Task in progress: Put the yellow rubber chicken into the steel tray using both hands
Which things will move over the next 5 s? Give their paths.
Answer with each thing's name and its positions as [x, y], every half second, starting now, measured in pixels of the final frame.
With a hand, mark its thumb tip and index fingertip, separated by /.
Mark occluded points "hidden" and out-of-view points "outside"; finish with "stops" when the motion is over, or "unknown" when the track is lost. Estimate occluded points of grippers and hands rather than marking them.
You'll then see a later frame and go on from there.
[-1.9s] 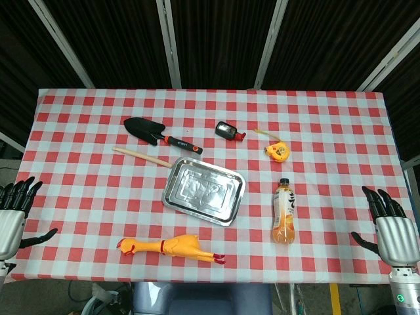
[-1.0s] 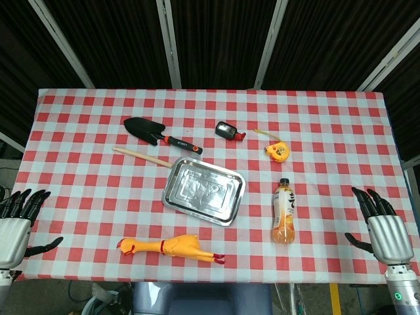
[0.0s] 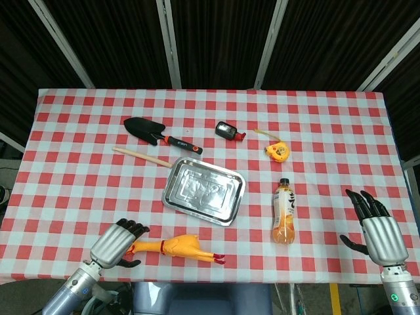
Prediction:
yellow rubber chicken: [173, 248] [173, 248] [173, 248] [175, 239] [175, 207] [182, 189] [207, 191] [227, 193] [234, 196] stops
left robot hand: [140, 262]/[149, 230] [154, 255]/[161, 232] [157, 253]/[161, 237] [159, 243]/[161, 230] [157, 213]/[159, 198] [163, 192]/[167, 179] [187, 193]/[191, 180] [207, 194]/[212, 180] [214, 197]/[218, 183] [214, 200]/[219, 186] [214, 201]/[218, 187]
right robot hand: [341, 236]/[346, 190] [345, 238]/[352, 192] [350, 240]/[360, 194] [341, 239]/[350, 192] [318, 243]/[322, 192] [282, 252]/[272, 194] [263, 231]/[256, 177] [249, 218]/[245, 166] [246, 213]/[243, 165] [245, 206]/[243, 175] [245, 202]/[243, 181]

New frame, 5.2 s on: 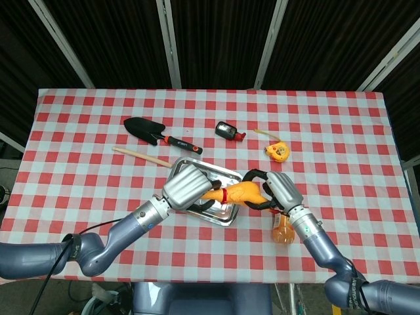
yellow rubber chicken: [235, 194] [235, 198] [233, 194] [231, 197] [232, 197] [233, 198] [234, 194] [213, 188] [200, 188] [195, 194] [193, 196]
left robot hand: [214, 201]/[218, 187] [213, 197]/[216, 184] [212, 195]/[215, 182] [212, 197]/[215, 184] [213, 196]/[216, 184] [214, 195]/[217, 182] [214, 194]/[217, 182] [194, 190]/[194, 178] [182, 191]/[182, 180] [179, 197]/[183, 171] [161, 197]/[166, 155]
right robot hand: [245, 202]/[243, 181] [248, 210]/[241, 186] [252, 218]/[243, 179] [249, 210]/[242, 185] [250, 209]/[244, 185] [252, 213]/[247, 184] [256, 215]/[247, 169] [277, 195]/[280, 147] [286, 191]/[292, 143] [287, 192]/[293, 144] [296, 191]/[304, 143]

